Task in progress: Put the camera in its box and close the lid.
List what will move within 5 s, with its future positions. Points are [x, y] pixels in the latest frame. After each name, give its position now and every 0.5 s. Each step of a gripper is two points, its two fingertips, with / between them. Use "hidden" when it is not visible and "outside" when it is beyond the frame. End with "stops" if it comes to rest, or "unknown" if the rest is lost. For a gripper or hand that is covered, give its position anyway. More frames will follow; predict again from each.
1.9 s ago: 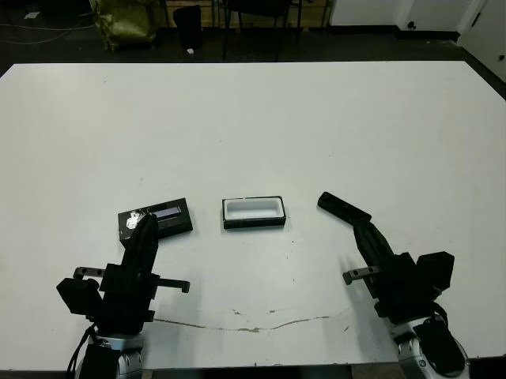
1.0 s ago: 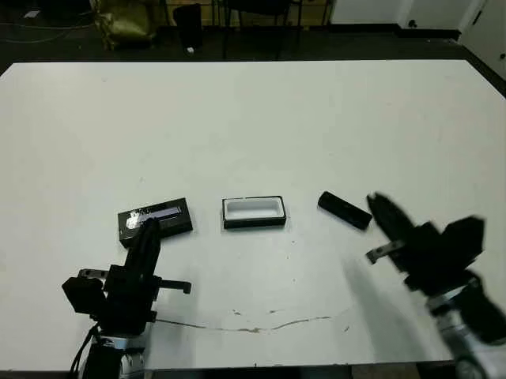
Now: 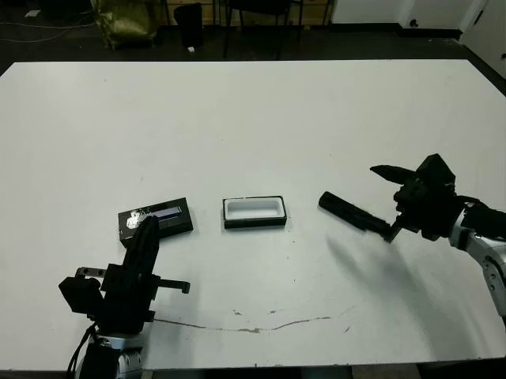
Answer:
small black camera: [345, 210] [345, 210] [345, 210] [344, 209] [344, 207] [340, 202] [306, 175] [274, 183] [268, 187] [263, 191] [260, 197]
right gripper: [339, 211]/[369, 168] [334, 221]/[365, 185] [336, 229]/[368, 195] [336, 222]/[359, 197] [339, 215]/[349, 200] [338, 213]/[346, 194] [306, 187]/[311, 166] [277, 194]/[277, 172] [270, 196]/[270, 174] [266, 201]/[265, 180] [263, 207]/[261, 186]

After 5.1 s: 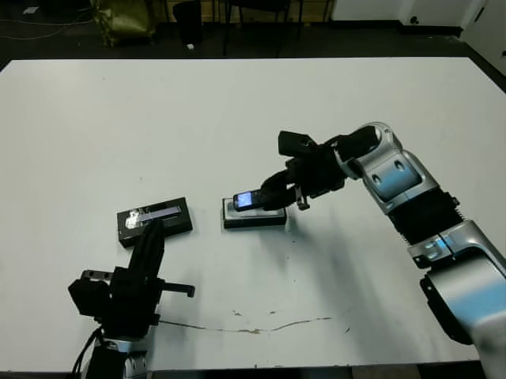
small black camera: [259, 198] [255, 203] [254, 204] [253, 205] stops
right gripper: [263, 208]/[261, 187] [259, 213]/[257, 192] [258, 214]/[255, 193] [258, 215]/[256, 194] [259, 216]/[257, 195] [256, 217]/[254, 196] [256, 225]/[249, 195] [257, 235]/[245, 193] [258, 245]/[240, 191] [253, 217]/[240, 162] [250, 146]/[268, 91]

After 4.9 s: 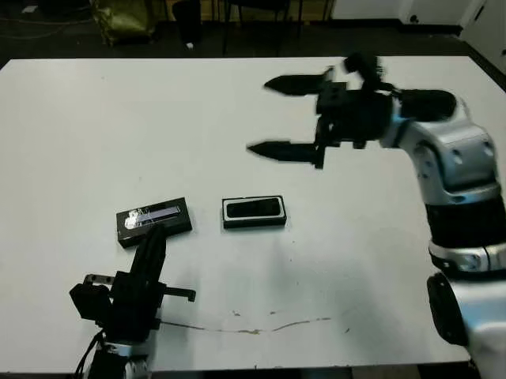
left gripper: [157, 223]/[163, 224] [153, 223]/[161, 224] [153, 220]/[159, 221] [153, 221]/[160, 222] [153, 221]/[159, 222] [133, 209]/[140, 211] [84, 180]/[92, 182] [90, 138]/[112, 162] [131, 141]/[145, 200] [144, 163]/[151, 212] [145, 167]/[149, 216]
right gripper: [246, 148]/[263, 85] [266, 140]/[289, 115] [258, 178]/[263, 171] [266, 199]/[272, 192] [273, 199]/[278, 193] [294, 186]/[300, 182] [337, 155]/[344, 150] [342, 161]/[349, 156] [343, 163]/[350, 158] [339, 167]/[346, 163] [339, 170]/[346, 166]

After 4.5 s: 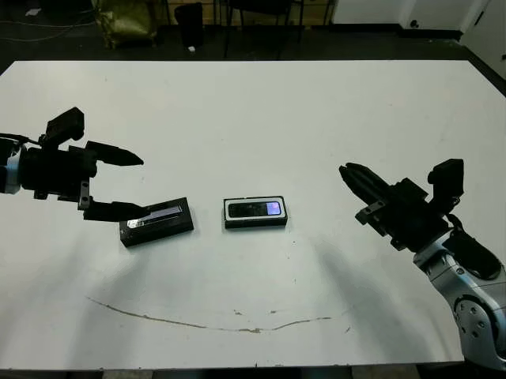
black box lid: [156, 222] [156, 222] [156, 222] [156, 222] [156, 222] [156, 222] [156, 222] [156, 223] [155, 228] [155, 233] [155, 235]
left gripper: [144, 163]/[151, 212] [145, 167]/[149, 216] [146, 171]/[147, 219] [150, 179]/[146, 226] [156, 194]/[155, 241] [159, 205]/[157, 252] [159, 208]/[155, 257] [158, 209]/[154, 255] [155, 213]/[152, 242] [152, 218]/[151, 230] [156, 205]/[157, 209]
right gripper: [339, 167]/[346, 163] [339, 170]/[346, 166] [338, 172]/[345, 168] [337, 177]/[344, 173] [337, 181]/[344, 177] [337, 182]/[344, 178] [337, 182]/[344, 178] [336, 183]/[343, 179] [333, 183]/[341, 180] [331, 184]/[338, 180] [327, 191]/[334, 187]

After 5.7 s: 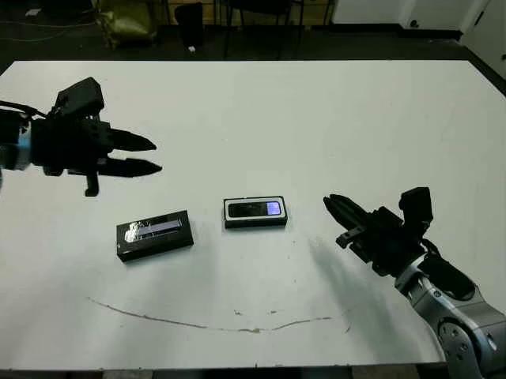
left gripper: [157, 148]/[163, 168] [159, 180]/[156, 231] [157, 192]/[152, 243] [151, 194]/[151, 244] [152, 197]/[151, 245] [151, 201]/[148, 252] [154, 213]/[151, 264] [154, 211]/[152, 263] [156, 205]/[154, 255] [157, 211]/[152, 258] [160, 213]/[154, 259]
right gripper: [323, 198]/[330, 194] [325, 198]/[331, 194] [326, 200]/[333, 196] [324, 205]/[331, 201] [324, 207]/[330, 203] [324, 206]/[331, 202] stops

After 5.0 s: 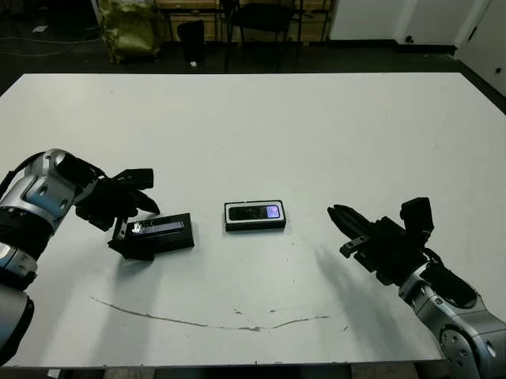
black box lid: [157, 235] [158, 229] [158, 223] [156, 196] [169, 183] [201, 184] [220, 191] [238, 197] [247, 195] [251, 199] [249, 203]
left gripper: [160, 213]/[154, 259] [158, 216]/[157, 249] [155, 212]/[155, 244] [148, 186]/[150, 208] [161, 170]/[165, 193] [193, 171]/[197, 195] [211, 178]/[214, 202] [230, 186]/[231, 209] [238, 184]/[240, 207] [241, 187]/[243, 211] [240, 191]/[242, 216]
right gripper: [327, 208]/[334, 205] [327, 209]/[334, 205] [326, 209]/[332, 206] [323, 209]/[330, 206] [321, 207]/[329, 204] [328, 199]/[335, 197] [336, 194]/[344, 192] [344, 189]/[352, 188] stops

